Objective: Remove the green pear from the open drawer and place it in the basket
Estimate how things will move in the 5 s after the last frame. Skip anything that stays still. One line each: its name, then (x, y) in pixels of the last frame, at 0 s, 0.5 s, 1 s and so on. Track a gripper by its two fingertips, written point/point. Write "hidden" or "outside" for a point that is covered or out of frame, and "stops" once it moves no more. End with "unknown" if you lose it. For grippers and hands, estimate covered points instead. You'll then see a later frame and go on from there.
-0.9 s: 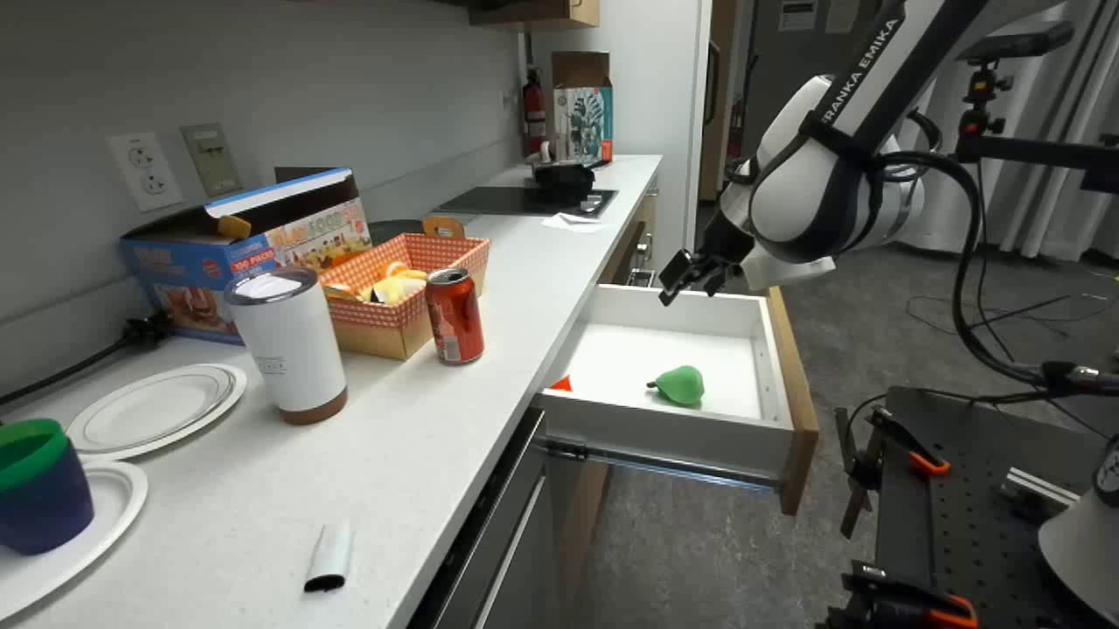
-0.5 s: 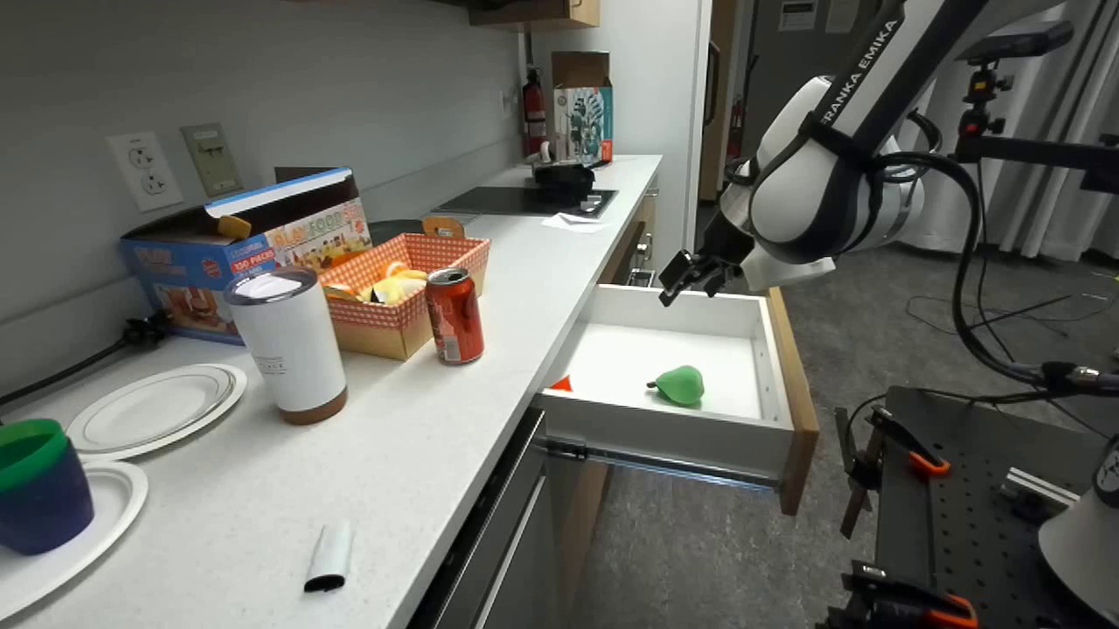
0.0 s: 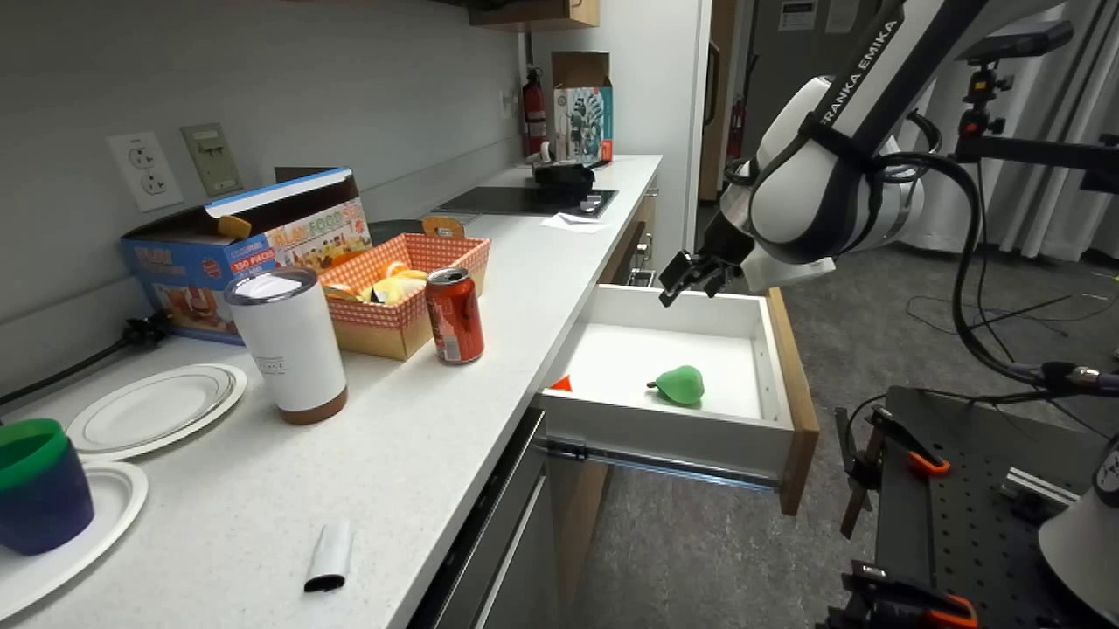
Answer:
green pear: (678, 386) (678, 386) (678, 386) (678, 386) (678, 386) (678, 386) (678, 386) (680, 383) (664, 351) (599, 279) (509, 196)
gripper: (704, 292)/(664, 301) (704, 292)/(664, 301) (727, 316)/(688, 329) (730, 326)/(692, 341) (722, 323)/(684, 338) (695, 323)/(659, 339) (697, 363)/(662, 380) (690, 378)/(670, 389) (668, 351)/(660, 356) (603, 282)/(595, 287) (510, 199)/(501, 202)

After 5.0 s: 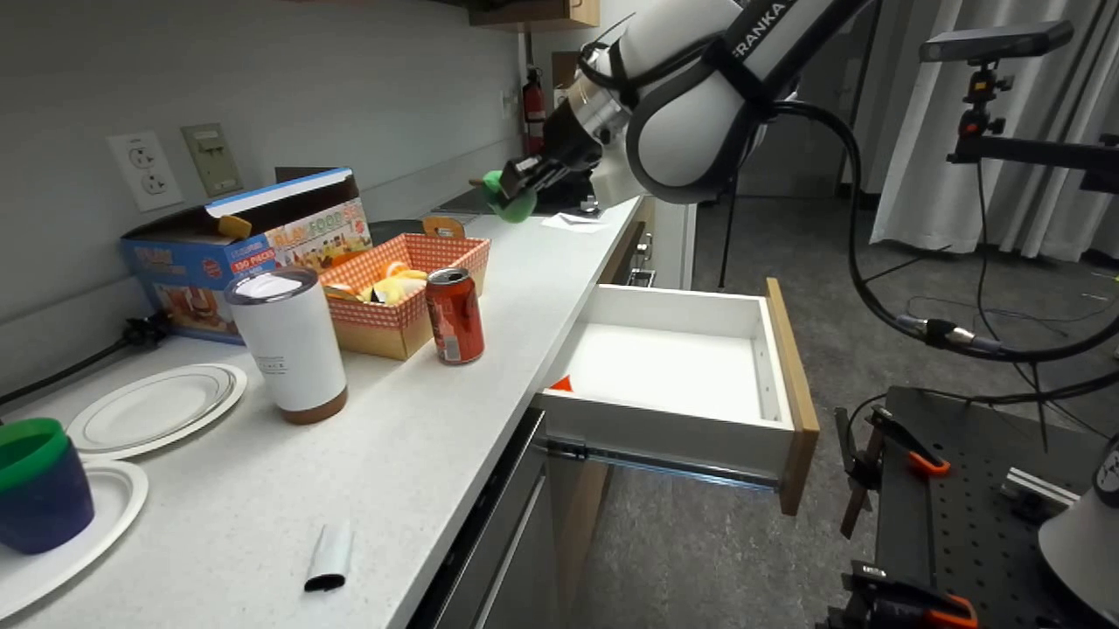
green pear: (509, 196) (456, 194) (425, 216) (427, 272) (434, 270) stops
gripper: (510, 199)/(501, 202) (433, 183)/(423, 186) (424, 201)/(411, 201) (435, 210)/(397, 210) (439, 179)/(394, 179) (484, 148)/(439, 154) (565, 170)/(524, 183) (624, 175)/(587, 192) stops

